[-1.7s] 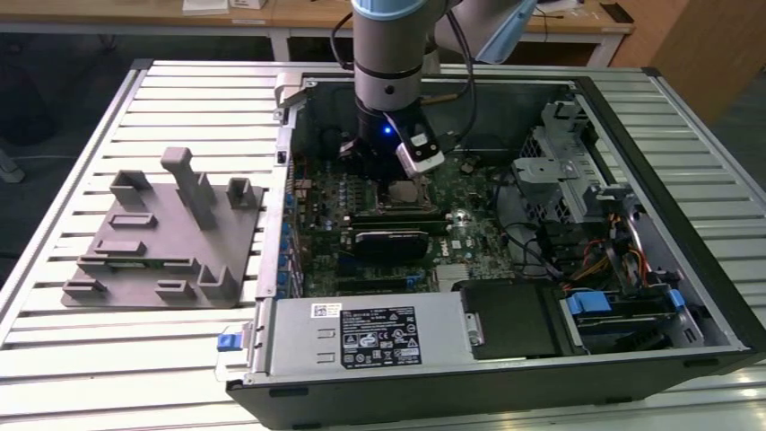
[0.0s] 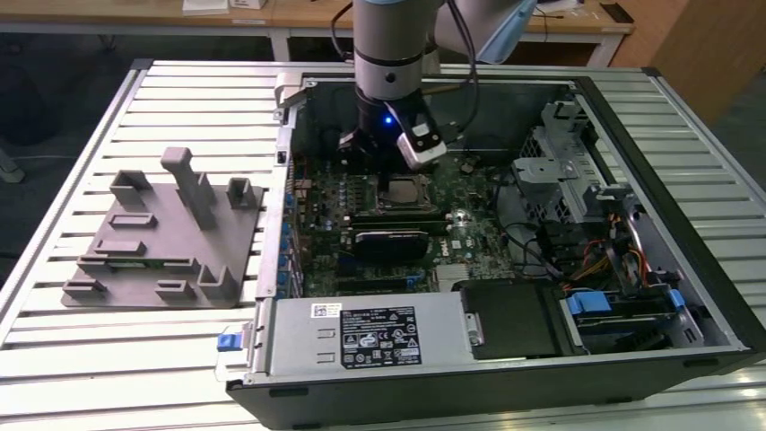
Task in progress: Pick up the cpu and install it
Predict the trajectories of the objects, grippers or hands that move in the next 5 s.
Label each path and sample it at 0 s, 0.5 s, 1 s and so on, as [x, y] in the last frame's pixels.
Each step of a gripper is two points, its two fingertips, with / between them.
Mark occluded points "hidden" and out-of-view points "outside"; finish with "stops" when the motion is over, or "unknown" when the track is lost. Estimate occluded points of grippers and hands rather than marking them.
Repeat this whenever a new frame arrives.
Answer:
gripper: [382, 192]/[382, 192] [383, 188]/[382, 188] [383, 185]/[383, 185] [383, 185]/[383, 185] [386, 185]/[386, 185] [391, 185]/[390, 185] [395, 185]/[394, 185] [399, 185]/[398, 185] [403, 185]/[402, 185] stops

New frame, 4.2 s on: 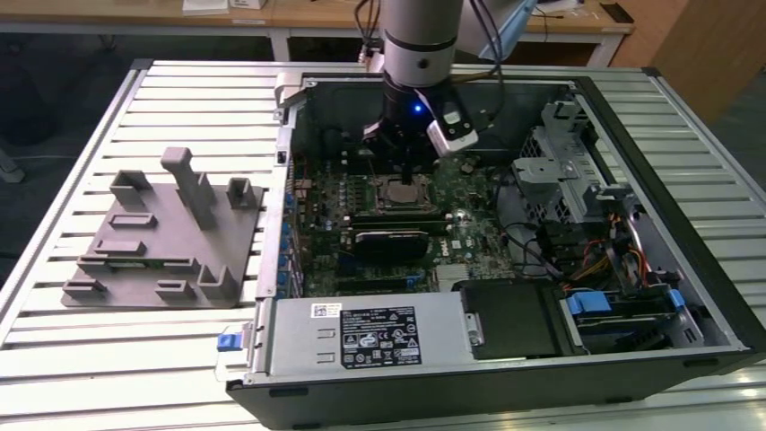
gripper: [404, 185]/[404, 185] [408, 185]/[407, 185] [408, 183]/[408, 183] [409, 180]/[409, 180] [409, 177]/[409, 177] [410, 176]/[409, 176] [410, 176]/[409, 176] [409, 175]/[409, 175] [403, 176]/[403, 176] [394, 176]/[394, 176] [385, 176]/[384, 176]

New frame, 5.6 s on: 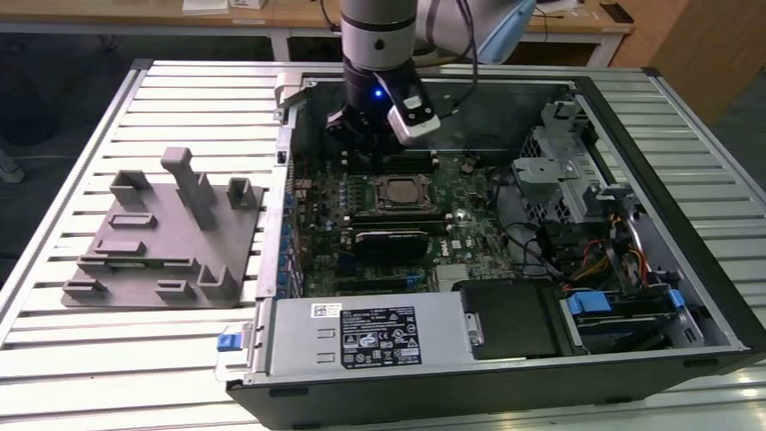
gripper: [376, 176]/[375, 176] [369, 176]/[369, 176] [362, 176]/[362, 176] [359, 176]/[358, 176] [358, 174]/[358, 174] [357, 168]/[356, 168] [353, 163]/[353, 163] [353, 158]/[352, 158] [353, 157]/[353, 157] [361, 157]/[361, 157] [372, 157]/[372, 157]

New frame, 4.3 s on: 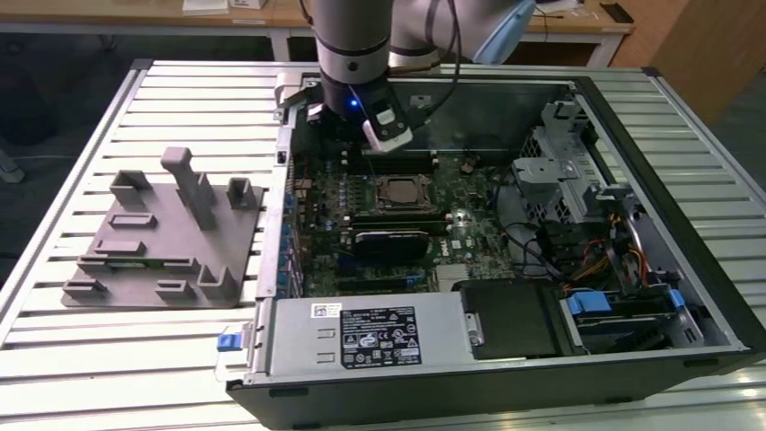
metal CPU socket lever: [371, 165] [377, 166] [382, 166] [388, 167] [394, 167] stops
gripper: [357, 157]/[357, 157] [367, 157]/[367, 157] [379, 157]/[379, 157] [391, 157]/[390, 157] [397, 157]/[396, 157] stops

